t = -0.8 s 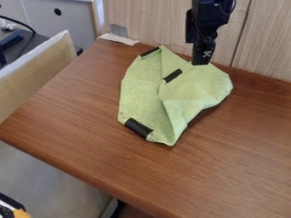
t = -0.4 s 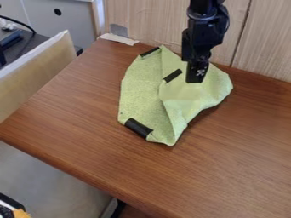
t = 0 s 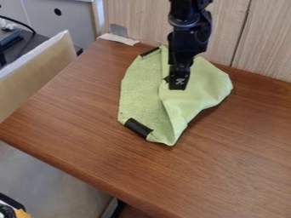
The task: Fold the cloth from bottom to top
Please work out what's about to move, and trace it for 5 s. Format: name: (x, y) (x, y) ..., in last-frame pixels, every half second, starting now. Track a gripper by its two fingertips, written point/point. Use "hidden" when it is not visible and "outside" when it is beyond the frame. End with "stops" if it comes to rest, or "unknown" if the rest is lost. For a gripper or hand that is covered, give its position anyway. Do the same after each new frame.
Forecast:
green cloth: (170, 93) (170, 93) (170, 93) (171, 92) (171, 91) (170, 91) (173, 86) (177, 80) (178, 78) stops
black robot gripper: (176, 90)/(173, 67) (150, 113)/(152, 91) (135, 128)/(139, 108) (136, 129)/(140, 114) (137, 131)/(140, 121) (134, 130)/(137, 122) (138, 110)/(142, 103) (159, 88)/(161, 81) (181, 80)/(182, 73) (191, 77)/(190, 71) (192, 81)/(191, 70)

